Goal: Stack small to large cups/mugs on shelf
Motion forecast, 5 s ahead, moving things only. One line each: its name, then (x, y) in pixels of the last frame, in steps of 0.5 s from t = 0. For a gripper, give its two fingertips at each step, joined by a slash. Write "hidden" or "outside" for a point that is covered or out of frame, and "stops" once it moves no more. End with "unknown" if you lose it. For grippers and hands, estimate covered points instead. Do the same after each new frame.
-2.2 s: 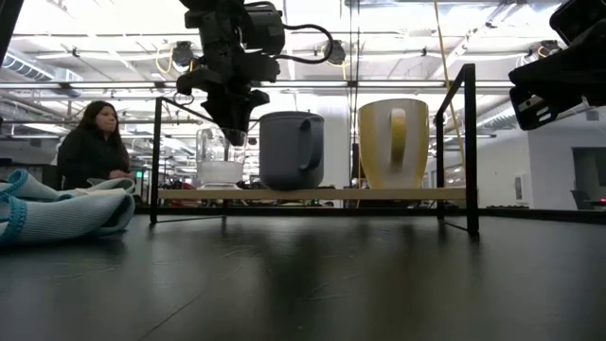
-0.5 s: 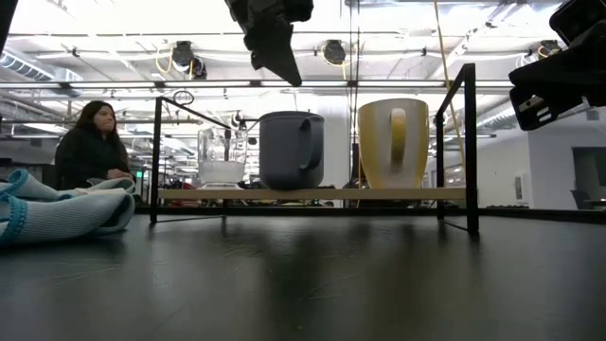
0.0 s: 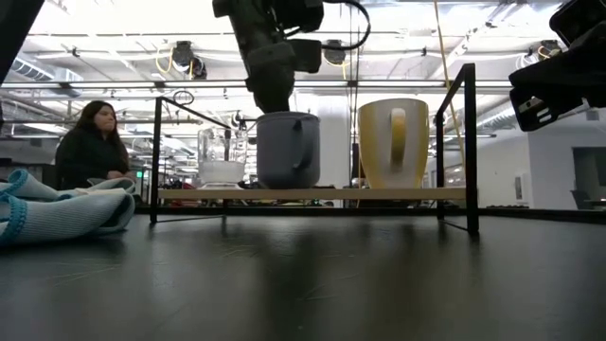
left gripper: (278, 131)/(283, 131) (280, 130)/(285, 130) (281, 129)/(286, 129) (282, 124)/(287, 124) (282, 116)/(286, 115) (282, 116)/(286, 115) (283, 128)/(287, 130) (282, 132)/(286, 135) (282, 135)/(286, 138) stops

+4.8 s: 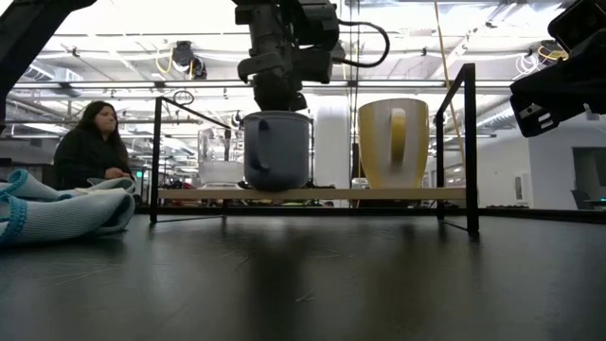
gray mug: (276, 151) (285, 150) (288, 152) (295, 152) (295, 152) (295, 152) (287, 153) (285, 153) (275, 153) stops
left gripper: (281, 138)/(285, 141) (287, 137)/(290, 140) (292, 141)/(294, 143) (297, 143)/(300, 145) (297, 143)/(300, 145) (296, 142)/(299, 144) (290, 145)/(293, 147) (290, 148)/(292, 149) (289, 149)/(292, 148) (289, 111)/(293, 109) (290, 73)/(294, 69)

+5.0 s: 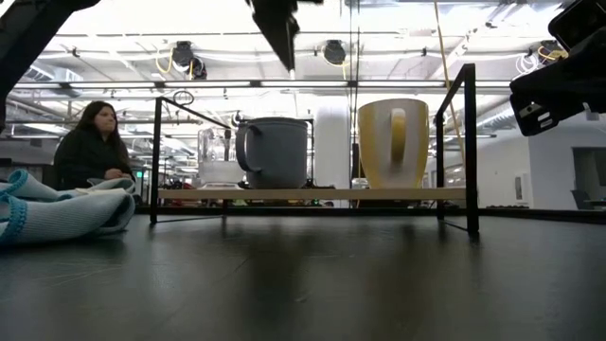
left gripper: (290, 73)/(294, 69) outside outside outside (104, 92)/(107, 86) (102, 135)/(105, 129) (93, 152)/(96, 147) (91, 170)/(95, 165) (89, 162)/(93, 156) (89, 158)/(93, 152) (99, 135)/(102, 129)
right gripper: (509, 86)/(525, 134) (519, 77)/(529, 129) (528, 68)/(533, 124) (533, 63)/(535, 120) (530, 60)/(534, 118) (526, 54)/(531, 116) (494, 66)/(523, 122) (504, 70)/(518, 123) (496, 58)/(514, 117) (476, 15)/(488, 63) (461, 4)/(484, 53)

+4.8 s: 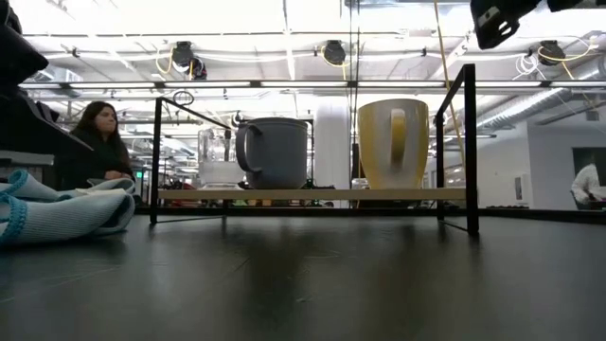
left gripper: (90, 154)/(94, 149) (112, 107)/(115, 100) (181, 132)/(185, 124) (198, 134)/(202, 126) (215, 136)/(218, 129) (229, 138)/(233, 131) (233, 139)/(237, 132) (238, 140)/(243, 134) (249, 151)/(254, 145) (255, 162)/(260, 156) (230, 159)/(233, 152)
right gripper: (468, 0)/(480, 48) (450, 10)/(490, 60) (472, 13)/(501, 61) (476, 19)/(503, 67) (479, 25)/(504, 73) (481, 30)/(506, 79) (481, 30)/(506, 79) (481, 30)/(506, 79) (482, 31)/(506, 80) (485, 29)/(508, 80) (494, 23)/(513, 78)

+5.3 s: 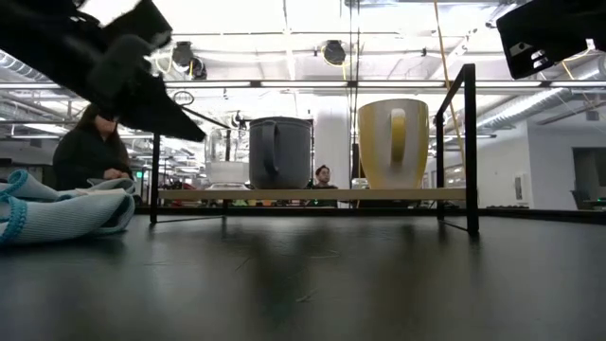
left gripper: (201, 142)/(205, 135) (152, 124)/(157, 118) (111, 95)/(115, 89) (98, 107)/(101, 102) (105, 104)/(108, 98) (112, 101)/(115, 95) (120, 106)/(123, 100) (128, 117)/(132, 111) (160, 128)/(164, 121) (166, 115)/(169, 110) (146, 101)/(149, 95)
right gripper: (495, 23)/(514, 78) (494, 24)/(516, 76) (491, 30)/(527, 69) (502, 24)/(541, 66) (509, 26)/(538, 71) (515, 28)/(534, 76) (513, 40)/(525, 88) (505, 60)/(510, 103) (498, 75)/(505, 115) (497, 76)/(504, 118) (496, 69)/(504, 116)

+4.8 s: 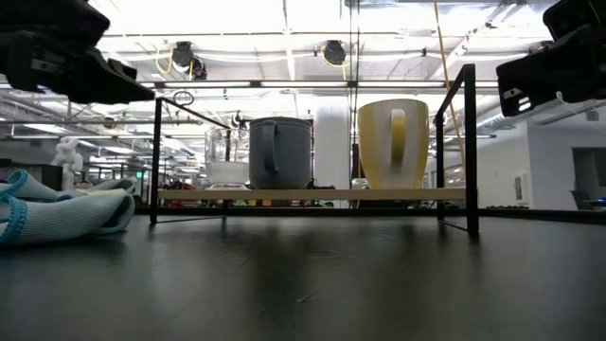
left gripper: (152, 99)/(155, 94) (136, 103)/(139, 97) stops

